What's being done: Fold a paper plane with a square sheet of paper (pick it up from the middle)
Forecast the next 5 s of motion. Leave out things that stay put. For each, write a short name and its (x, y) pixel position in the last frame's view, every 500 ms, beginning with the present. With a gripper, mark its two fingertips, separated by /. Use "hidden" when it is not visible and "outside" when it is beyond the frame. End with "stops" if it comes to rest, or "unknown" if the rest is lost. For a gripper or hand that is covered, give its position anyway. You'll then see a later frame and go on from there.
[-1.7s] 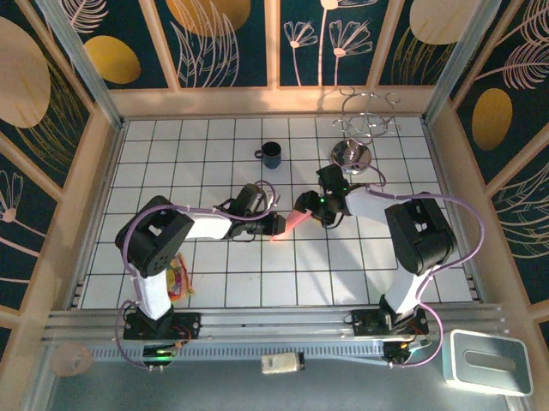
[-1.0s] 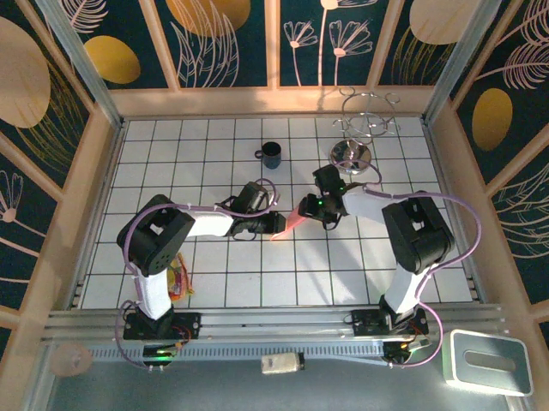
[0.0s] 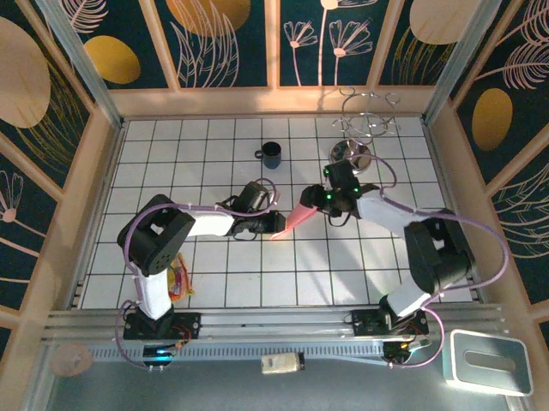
robot's left gripper: (280, 227)/(284, 227) (280, 227)/(284, 227) (280, 227)/(284, 227) (280, 227)/(284, 227) (280, 226)/(284, 226) (275, 215)/(281, 215) (284, 225)/(286, 224) (285, 227)/(287, 227) (285, 228)/(287, 228) (279, 231)/(281, 231) (266, 239)/(267, 239)
robot's right gripper: (303, 201)/(317, 206) (289, 212)/(292, 214) (290, 218)/(292, 219) stops

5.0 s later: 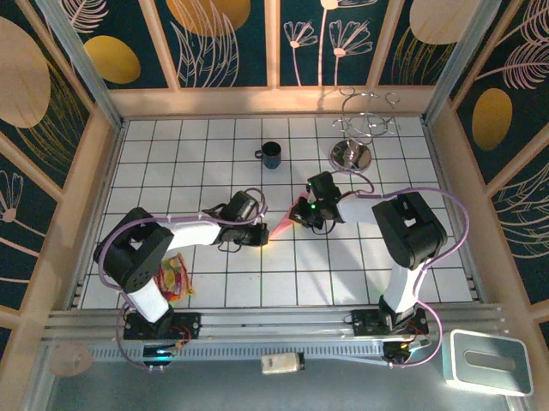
robot's left gripper: (265, 239)/(266, 239) (278, 224)/(279, 224) (277, 232)/(277, 232) (277, 232)/(277, 232) (277, 229)/(278, 229) (286, 215)/(286, 215) (281, 216)/(281, 216) (281, 216)/(281, 216) (281, 217)/(281, 217) (281, 204)/(285, 204) (234, 207)/(254, 204)
robot's right gripper: (291, 219)/(293, 220) (286, 221)/(287, 222) (285, 221)/(287, 222) (293, 206)/(295, 207) (293, 207)/(295, 208) (292, 207)/(293, 207) (292, 209)/(293, 209) (292, 211)/(293, 211) (309, 198)/(310, 198) (305, 182)/(311, 184) (277, 201)/(293, 208)

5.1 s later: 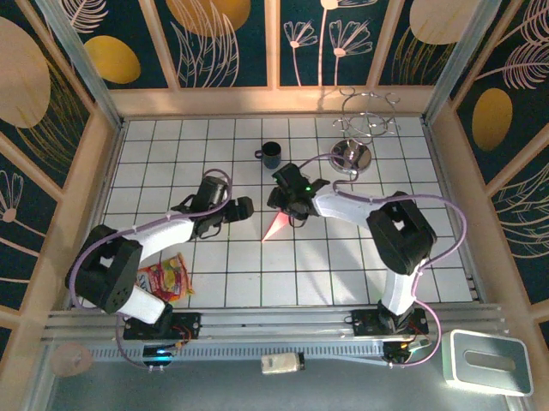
pink paper plane: (287, 213) (287, 213) (286, 214) (284, 214) (265, 202) (262, 206) (266, 215) (267, 219) (270, 215) stops
robot's left gripper: (227, 210)/(249, 206) (218, 212)/(241, 207) (219, 212)/(242, 207) (219, 211)/(242, 206) (205, 205)/(227, 196) (223, 206)/(234, 200) (241, 215)/(247, 211) (249, 213)/(255, 209) (256, 211)/(256, 211) (249, 208)/(249, 208) (249, 211)/(249, 211)
robot's right gripper: (275, 202)/(291, 209) (281, 210)/(294, 217) (287, 211)/(295, 216) (293, 210)/(293, 210) (273, 192)/(273, 192) (269, 205)/(270, 205) (275, 211)/(276, 212) (276, 213)/(276, 213) (281, 210)/(281, 210) (286, 210)/(287, 211) (277, 201)/(286, 204)

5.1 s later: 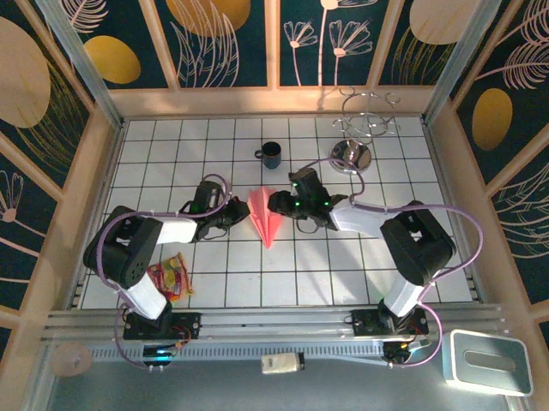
pink paper plane: (266, 213) (267, 214) (269, 214) (271, 215) (274, 215) (282, 209) (289, 204) (295, 197) (296, 188) (301, 183) (303, 183)
robot's left gripper: (249, 210)/(249, 210) (249, 211)/(249, 211) (250, 212)/(250, 212) (250, 212)/(250, 212) (241, 213)/(249, 209) (219, 209)/(235, 201) (208, 209)/(231, 200) (206, 210)/(230, 200) (205, 209)/(229, 200) (203, 201)/(228, 191) (167, 182)/(195, 169)
robot's right gripper: (270, 203)/(280, 206) (264, 217)/(277, 219) (256, 221)/(272, 221) (264, 223)/(273, 224) (273, 220)/(274, 220) (300, 207)/(302, 208) (297, 210)/(306, 211) (293, 207)/(306, 207) (297, 195)/(309, 195) (297, 186)/(311, 186) (342, 166)/(369, 174)

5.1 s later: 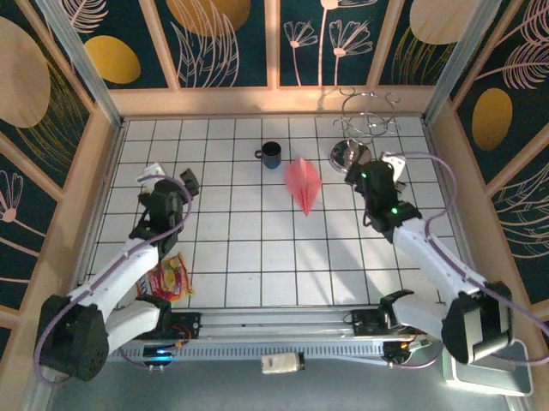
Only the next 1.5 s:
robot's left gripper: (154, 187)/(183, 172) (128, 200)/(158, 185) (135, 191)/(165, 182) (142, 188)/(172, 182)
robot's right gripper: (358, 167)/(388, 180) (417, 184)/(440, 206) (399, 188)/(427, 202) (385, 184)/(414, 193)

